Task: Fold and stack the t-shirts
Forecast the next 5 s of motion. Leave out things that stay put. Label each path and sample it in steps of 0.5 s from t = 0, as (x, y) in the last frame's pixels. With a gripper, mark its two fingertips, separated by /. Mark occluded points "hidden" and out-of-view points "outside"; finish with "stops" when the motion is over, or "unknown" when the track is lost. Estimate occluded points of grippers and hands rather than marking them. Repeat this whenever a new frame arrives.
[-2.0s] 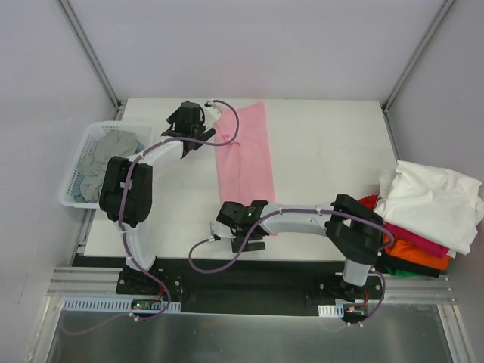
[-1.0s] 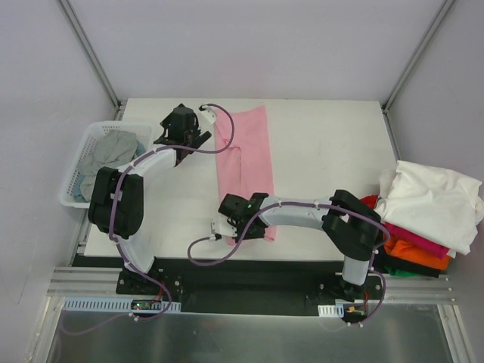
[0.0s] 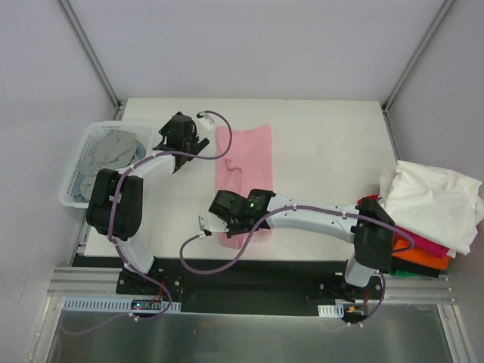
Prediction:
pink t-shirt: (244, 186) (244, 176) (244, 176) (244, 176) stops
robot's left gripper: (170, 129)/(188, 146) (170, 130)/(188, 147) (169, 130)/(187, 148) (169, 131)/(187, 149) (168, 134)/(186, 151) (164, 130)/(182, 148) (155, 119)/(174, 135) (155, 119)/(174, 136) (153, 121)/(173, 137) (153, 124)/(173, 140) (153, 126)/(172, 142)
robot's right gripper: (248, 221)/(247, 220) (251, 188)/(251, 188) (250, 184)/(250, 184) (248, 183)/(248, 183) (249, 180)/(249, 180) (250, 184)/(250, 169) (254, 188)/(254, 169) (246, 194)/(247, 174) (242, 197)/(242, 179) (241, 200)/(241, 183) (240, 192)/(240, 191)

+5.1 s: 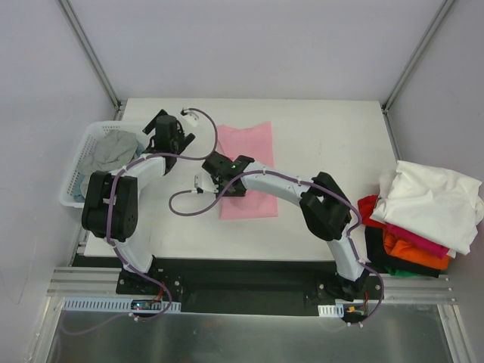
pink t-shirt: (247, 172) (247, 172) (247, 172) (247, 172) (247, 172) (247, 172) (247, 172) (246, 174) (243, 187) (240, 196) (237, 177)
robot's left gripper: (152, 125)/(172, 141) (148, 126)/(168, 141) (147, 126)/(167, 140) (147, 126)/(167, 140) (148, 129)/(169, 143) (148, 130)/(169, 145) (148, 132)/(169, 147) stops
robot's right gripper: (240, 189)/(240, 189) (238, 176)/(238, 176) (239, 176)/(240, 157) (244, 184)/(246, 163) (249, 208)/(250, 186) (248, 216)/(250, 193) (250, 221)/(251, 198) (250, 211)/(250, 210) (248, 236)/(248, 236) (244, 224)/(244, 223) (243, 178)/(243, 177)

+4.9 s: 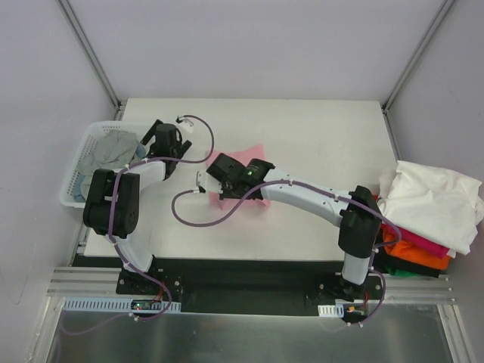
pink t-shirt: (238, 180) (235, 166) (237, 166) (232, 187) (226, 212) (223, 198) (224, 199) (224, 201) (227, 208) (227, 210) (226, 206)
white laundry basket with clothes: (106, 164) (106, 164) (106, 164) (106, 164) (106, 164) (106, 164) (106, 164) (107, 164) (112, 163) (116, 162) (117, 162)
robot's left gripper: (149, 136)/(169, 150) (146, 135)/(167, 148) (137, 123)/(159, 134) (141, 125)/(163, 137) (142, 126)/(163, 138) (142, 129)/(164, 141) (142, 129)/(164, 141) (142, 129)/(163, 142) (151, 136)/(172, 149) (167, 136)/(187, 152) (168, 129)/(187, 144)
robot's right gripper: (244, 187)/(244, 187) (239, 164)/(239, 164) (245, 170)/(245, 170) (238, 220)/(238, 219) (234, 232)/(234, 231) (228, 185)/(228, 185) (227, 182)/(227, 181) (226, 187)/(226, 187) (237, 216)/(237, 215) (242, 229)/(241, 229) (231, 210)/(231, 210)

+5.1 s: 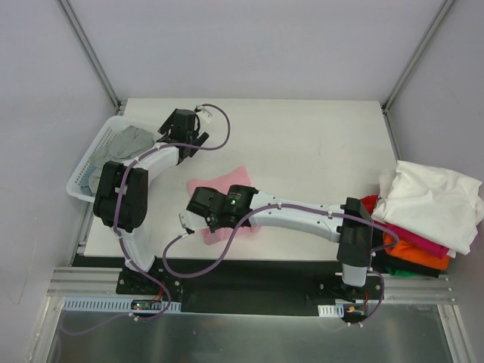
pink t-shirt: (226, 205) (226, 204) (226, 203) (226, 203) (226, 203) (226, 203) (226, 203) (226, 203) (226, 203) (225, 202) (220, 195)
robot's left gripper: (167, 128)/(187, 144) (167, 128)/(186, 144) (165, 125)/(184, 141) (155, 119)/(175, 134) (155, 122)/(177, 136) (175, 157)/(196, 175) (190, 184)/(207, 203) (199, 189)/(212, 205) (207, 189)/(213, 197) (209, 191)/(209, 191) (206, 181)/(206, 182)
robot's right gripper: (231, 207)/(231, 206) (229, 196)/(227, 188) (228, 185)/(221, 162) (229, 182)/(224, 156) (249, 187)/(252, 160) (284, 173)/(297, 151) (287, 175)/(299, 153) (285, 178)/(298, 156) (284, 179)/(297, 157) stops

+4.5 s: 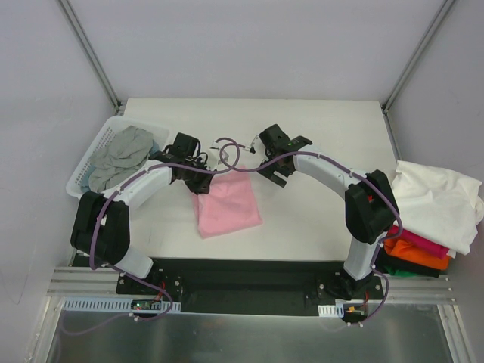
pink t-shirt: (225, 203) (220, 196) (216, 189) (212, 179) (212, 167) (214, 157) (214, 159) (212, 155) stops
robot's left gripper: (209, 191)/(209, 191) (206, 182)/(207, 182) (202, 170)/(202, 171) (201, 155)/(202, 155) (202, 141)/(202, 142) (207, 132)/(208, 132) (204, 130)/(211, 137) (187, 116)/(200, 128) (182, 116)/(199, 130) (194, 128)/(210, 142) (198, 128)/(214, 141)
robot's right gripper: (284, 180)/(297, 158) (283, 182)/(296, 161) (282, 183)/(295, 162) (284, 187)/(296, 166) (283, 188)/(295, 167) (283, 189)/(295, 168) (282, 192)/(293, 171) stops

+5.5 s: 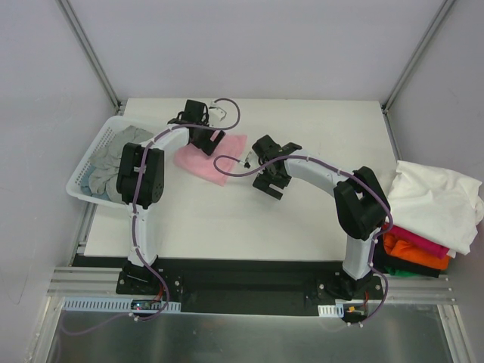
pink t-shirt: (210, 156) (211, 160) (216, 165) (219, 168) (220, 168) (228, 171) (232, 173) stops
robot's left gripper: (198, 139)/(214, 151) (199, 142)/(215, 154) (205, 150)/(221, 161) (209, 153)/(227, 162) (209, 154)/(227, 162) (219, 155)/(237, 163) (225, 156)/(242, 164) (221, 156)/(238, 166) (216, 159)/(234, 172) (211, 167)/(229, 180) (213, 171)/(230, 183)
robot's right gripper: (279, 195)/(290, 173) (278, 192)/(290, 170) (276, 161)/(296, 154) (265, 168)/(279, 174) (259, 162)/(270, 171) (256, 159)/(266, 169) (256, 159)/(266, 168) (262, 161)/(274, 168) (257, 158)/(268, 165) (254, 158)/(265, 166) (249, 160)/(260, 168)

